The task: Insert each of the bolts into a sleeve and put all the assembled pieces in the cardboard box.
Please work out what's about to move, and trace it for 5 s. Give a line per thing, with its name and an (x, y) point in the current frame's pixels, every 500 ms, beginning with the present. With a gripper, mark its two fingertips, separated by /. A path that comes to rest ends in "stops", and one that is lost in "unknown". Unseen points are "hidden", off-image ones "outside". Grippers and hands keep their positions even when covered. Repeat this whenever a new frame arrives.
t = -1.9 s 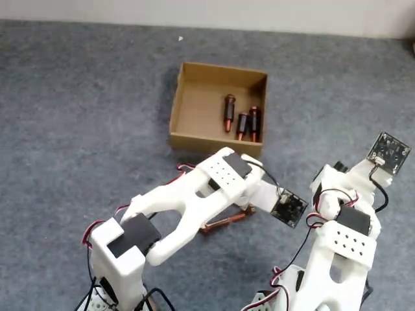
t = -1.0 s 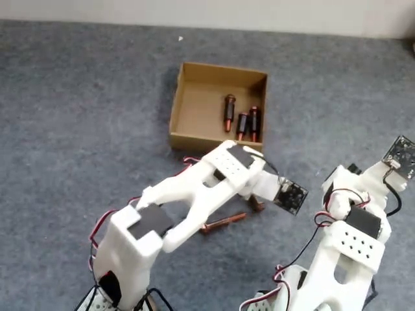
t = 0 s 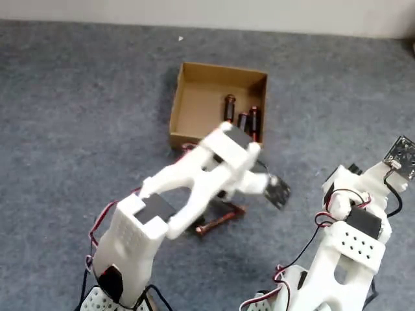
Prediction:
copper bolt: (224, 203) (191, 185) (174, 181) (164, 179) hidden hidden (155, 170) (156, 151) (161, 146) (174, 146) (182, 150)
copper bolt: (217, 222) (211, 216) stops
black sleeve: (351, 173) (351, 173) (349, 172) (347, 171) (347, 171) (339, 168) (308, 164) (257, 167) (218, 176) (201, 175) (199, 175)
left gripper: (219, 197)/(215, 203) (183, 179)/(182, 187) (168, 177)/(169, 185) (163, 174)/(165, 185) (168, 174)/(171, 184) (163, 173)/(167, 179) (151, 163)/(160, 166) (150, 143)/(162, 145) (148, 136)/(165, 135) (158, 137)/(176, 135) (166, 140)/(184, 138)
right gripper: (341, 169)/(355, 179) (341, 169)/(355, 179) (339, 168)/(353, 177) (337, 168)/(351, 176) (337, 168)/(351, 176) (329, 166)/(344, 173) (298, 165)/(314, 169) (247, 170)/(264, 170) (211, 179)/(226, 175) (194, 180)/(209, 172) (192, 180)/(206, 170)

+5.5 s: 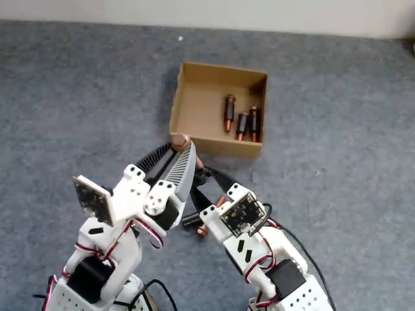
copper bolt: (190, 154) (193, 162) (198, 172) (207, 178) (217, 179) (220, 182) (219, 150) (222, 131) (226, 119) (228, 121) (231, 121)
black sleeve: (199, 176) (199, 176) (199, 177) (206, 178) (218, 180) (220, 183) (219, 151) (222, 132) (226, 122) (226, 128) (228, 129)
assembled bolt and sleeve: (229, 113) (229, 113) (229, 113) (229, 113) (229, 113) (229, 113) (229, 113) hidden hidden (205, 108) (185, 108)
left gripper: (172, 144)/(192, 142) (178, 151)/(196, 151) (186, 160)/(203, 163) (182, 166)/(203, 176) (141, 165)/(163, 169) (110, 180)/(122, 182) (114, 188)/(126, 190) stops
right gripper: (193, 181)/(206, 169) (193, 182)/(206, 169) (193, 182)/(207, 170) (197, 179)/(214, 168) (208, 181)/(224, 171) (211, 184)/(227, 175) (210, 153)/(226, 146) (214, 135)/(229, 129) (220, 124)/(236, 119) (220, 133)/(240, 125) (208, 164)/(222, 155)

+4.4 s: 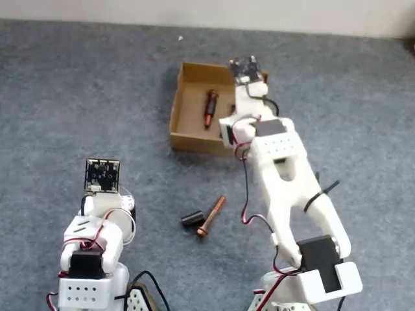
black sleeve: (192, 218) (192, 218) hidden hidden hidden hidden (257, 185) (270, 183) (286, 179) (296, 178) (296, 178)
assembled bolt and sleeve: (210, 108) (185, 108) stops
left gripper: (114, 188)/(126, 190) (113, 188)/(124, 190) (105, 187)/(117, 188) (97, 186)/(109, 187) (93, 185)/(105, 186) (103, 186)/(115, 188) (113, 188)/(125, 190) (139, 191)/(152, 197) (168, 195)/(184, 204) (189, 200)/(205, 210) (198, 206)/(209, 213)
right gripper: (222, 126)/(244, 119) (210, 159)/(224, 150) (202, 181)/(215, 171) (194, 203)/(205, 192) (193, 218)/(203, 207) (219, 205)/(231, 197) (245, 192)/(259, 187) (263, 186)/(277, 184) (278, 182)/(293, 182) (287, 179)/(303, 181) (287, 179)/(303, 181)

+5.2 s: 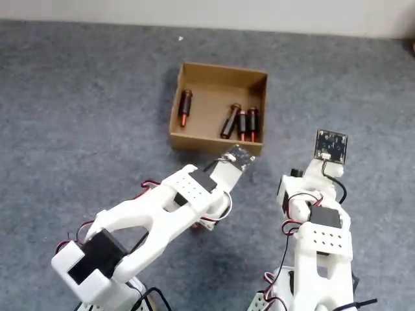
copper bolt: (206, 211) (181, 183) (160, 171) (166, 167) (170, 164) (170, 164) (171, 164) (171, 164) (171, 165) hidden hidden
black sleeve: (296, 178) (296, 178) (296, 178) (296, 178) (296, 178) (295, 178) (295, 178) (295, 178) (295, 178) (292, 181) (283, 183)
left gripper: (201, 208)/(211, 214) (177, 183)/(185, 185) (156, 174)/(162, 167) (156, 170)/(165, 159) (158, 166)/(165, 159) (159, 159)/(162, 166) (163, 155)/(161, 172) (172, 159)/(168, 177) (179, 163)/(176, 180) (175, 160)/(174, 169) (169, 151)/(172, 158)
right gripper: (287, 179)/(303, 181) (287, 179)/(303, 181) (287, 179)/(303, 181) (287, 179)/(303, 181) (287, 179)/(303, 181) (287, 179)/(302, 181) (287, 179)/(302, 181) (287, 179)/(302, 181) (287, 179)/(302, 181) (284, 182)/(299, 183) (275, 184)/(290, 184)

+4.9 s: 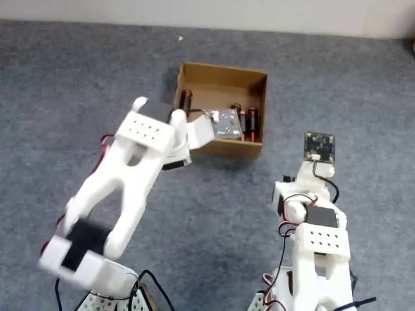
copper bolt: hidden hidden (172, 132) (187, 139) (205, 148) (218, 169) (228, 171) (238, 166) (243, 167) (244, 145) (231, 113)
black sleeve: (289, 184) (261, 178) (233, 171) (222, 174) (216, 180) (219, 178) (228, 173) (237, 169) (243, 170) (244, 149) (231, 114)
left gripper: (170, 154)/(171, 162) (168, 140)/(176, 145) (165, 127)/(180, 127) (179, 130)/(195, 130) (197, 138)/(212, 137) (205, 160)/(226, 166) (184, 166)/(210, 173) (158, 167)/(187, 173) (124, 177)/(132, 180) (123, 186)/(131, 189) (122, 185)/(130, 188)
right gripper: (281, 185)/(296, 186) (253, 180)/(268, 178) (225, 174)/(241, 170) (214, 177)/(230, 171) (208, 182)/(223, 175) (212, 180)/(227, 172) (220, 174)/(236, 169) (229, 169)/(246, 166) (234, 170)/(250, 167) (233, 150)/(252, 148) (222, 117)/(240, 114)

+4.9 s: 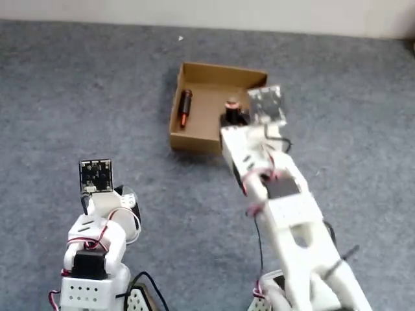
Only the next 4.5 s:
copper bolt: (233, 113) (226, 112) (213, 117) (201, 110) (196, 108) stops
black sleeve: (233, 115) (226, 111) (216, 111) (204, 104) (198, 101) stops
left gripper: (123, 185)/(130, 188) (118, 185)/(126, 188) (118, 185)/(126, 188) (118, 185)/(126, 188) (118, 185)/(126, 188) (118, 187)/(126, 190) (116, 201)/(124, 203) (113, 216)/(121, 218) stops
right gripper: (223, 117)/(241, 115) (219, 117)/(234, 113) (219, 121)/(241, 113) (233, 143)/(243, 141) (250, 161)/(256, 160) (255, 183)/(262, 182) (254, 214)/(261, 213) (254, 221)/(261, 220) stops

